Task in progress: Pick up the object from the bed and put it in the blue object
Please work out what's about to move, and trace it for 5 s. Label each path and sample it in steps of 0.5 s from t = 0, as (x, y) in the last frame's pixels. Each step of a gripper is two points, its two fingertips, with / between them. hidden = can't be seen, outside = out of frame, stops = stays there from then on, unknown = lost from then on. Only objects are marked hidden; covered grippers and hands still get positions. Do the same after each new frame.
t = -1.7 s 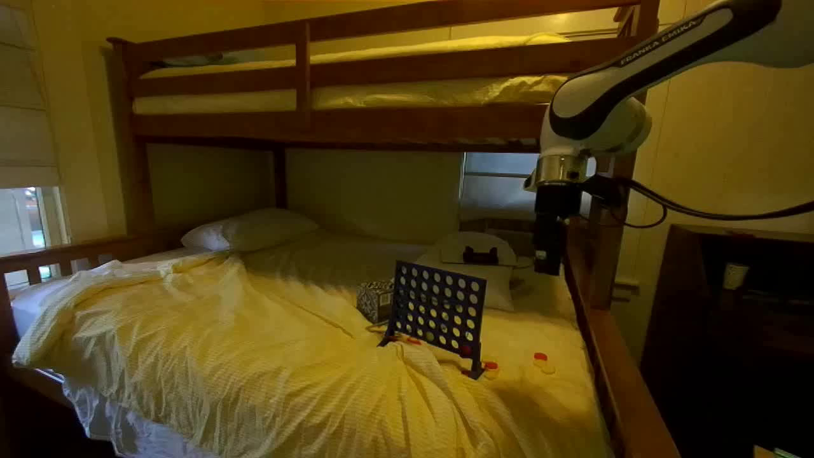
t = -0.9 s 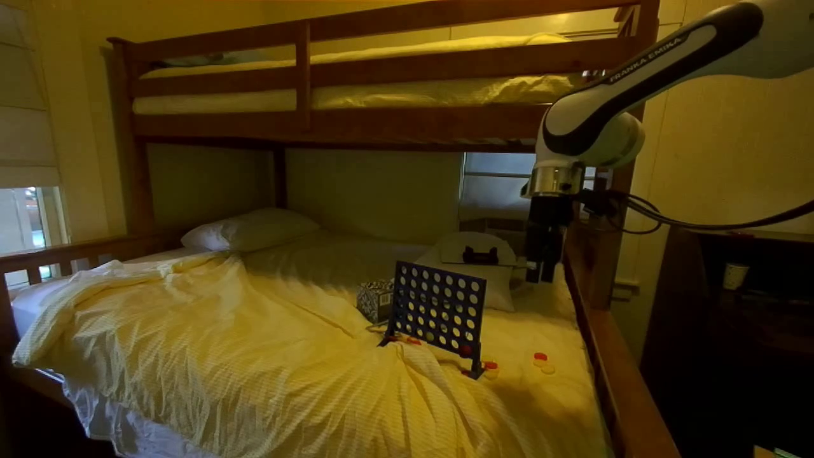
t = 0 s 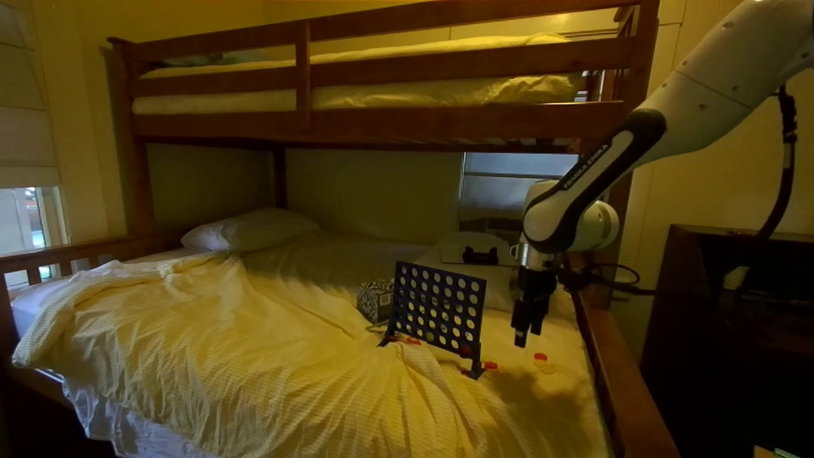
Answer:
gripper: (535, 333)/(521, 345) (527, 353)/(513, 367) (526, 355)/(513, 370) (517, 363)/(506, 382) (505, 363)/(495, 384) (500, 367)/(490, 388) (498, 371)/(490, 388) (494, 377)/(491, 383) (493, 379)/(492, 380) (495, 370)/(488, 383) (495, 363)/(484, 383)

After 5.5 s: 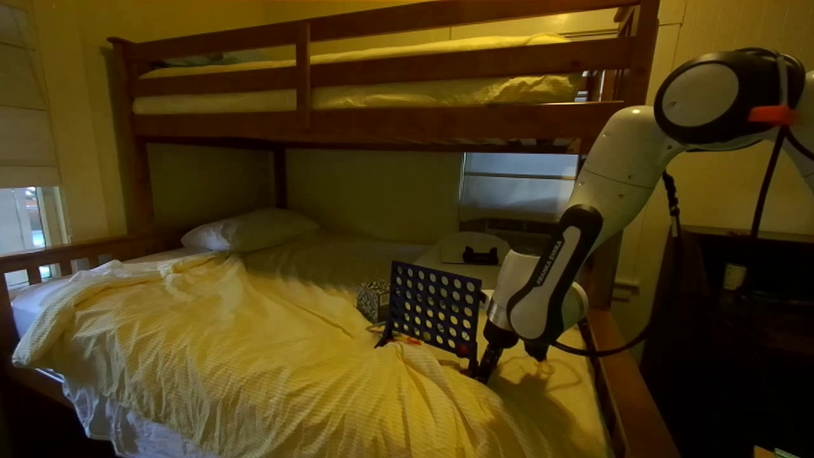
gripper: (488, 371)/(481, 384) (485, 374)/(481, 382) (494, 376)/(490, 383) (501, 378)/(498, 386) (510, 375)/(503, 391) (513, 375)/(503, 396) (513, 370)/(503, 390) (509, 357)/(499, 376) (502, 361)/(494, 378) (499, 373)/(496, 381) (500, 374)/(495, 385)

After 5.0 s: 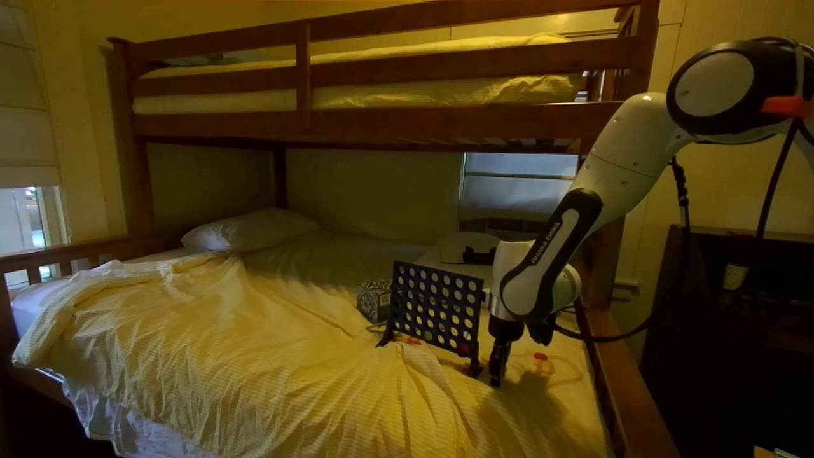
yellow game disc: (491, 374) (491, 374) (492, 373) (497, 372) (511, 368) (522, 349) (523, 320) (518, 291) (516, 276) stops
gripper: (500, 374)/(495, 385) (498, 375)/(495, 384) (495, 374)/(494, 376) (497, 374)/(496, 375) (514, 371)/(513, 372) (523, 350)/(522, 351) (531, 311)/(530, 312) (528, 281)/(527, 282) (518, 271)/(517, 272) stops

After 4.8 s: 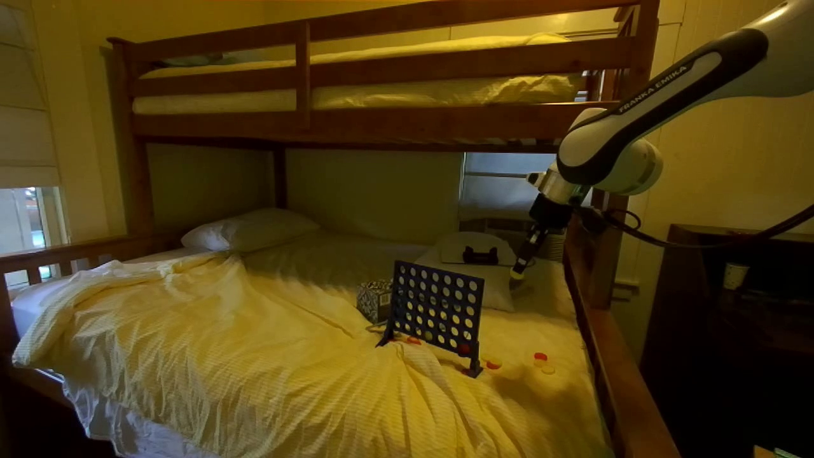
yellow game disc: (516, 275) (513, 268) (499, 252) (492, 250) (491, 251) (491, 251) (490, 250) (486, 247) (479, 249) (475, 251) (469, 255)
gripper: (518, 271)/(517, 272) (516, 264)/(515, 265) (502, 247)/(501, 248) (494, 246)/(494, 247) (494, 247)/(493, 248) (494, 247)/(493, 248) (494, 247)/(493, 248) (491, 244)/(490, 245) (482, 245)/(481, 245) (478, 247)/(477, 248) (471, 252)/(470, 252)

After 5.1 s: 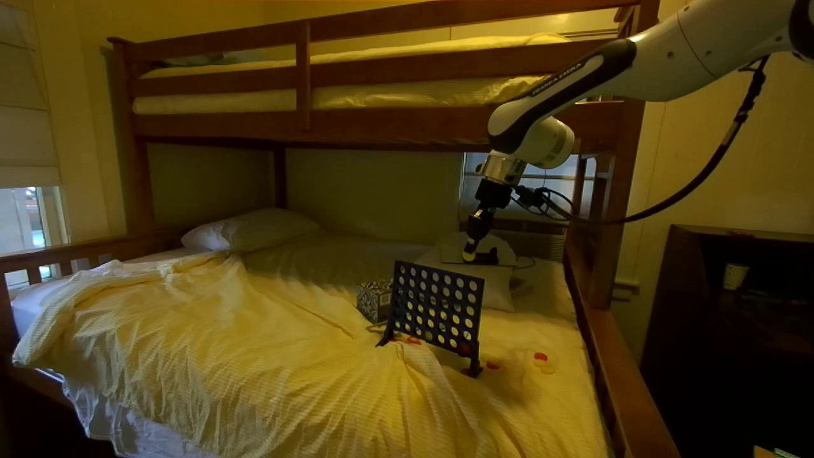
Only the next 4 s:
yellow game disc: (468, 256) (466, 260) (464, 264) (462, 267) (460, 268) (460, 271) (458, 296) (456, 324) (454, 343)
gripper: (470, 253)/(469, 253) (467, 259)/(466, 259) (467, 262)/(466, 262) (463, 265)/(462, 265) (461, 267)/(460, 267) (462, 270)/(461, 270) (463, 270)/(458, 270) (466, 256)/(453, 255) (476, 240)/(461, 240)

